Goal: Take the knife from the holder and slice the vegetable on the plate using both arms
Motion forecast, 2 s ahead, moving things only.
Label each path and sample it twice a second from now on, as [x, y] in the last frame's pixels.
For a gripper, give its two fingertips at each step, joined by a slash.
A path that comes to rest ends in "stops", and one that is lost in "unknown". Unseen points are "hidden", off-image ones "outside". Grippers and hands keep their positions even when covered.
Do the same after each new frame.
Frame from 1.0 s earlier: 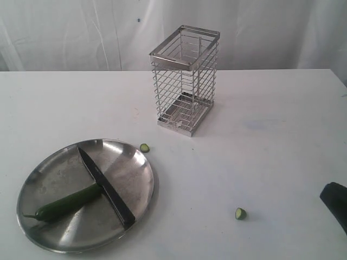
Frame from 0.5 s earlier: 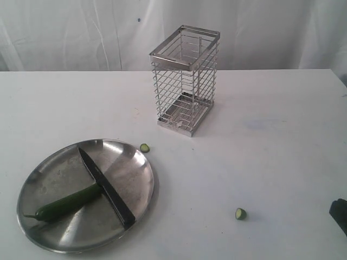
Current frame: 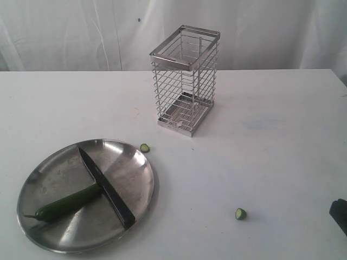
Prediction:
robot's right gripper: [335, 210]/[335, 210] [335, 210]/[335, 210] outside outside outside

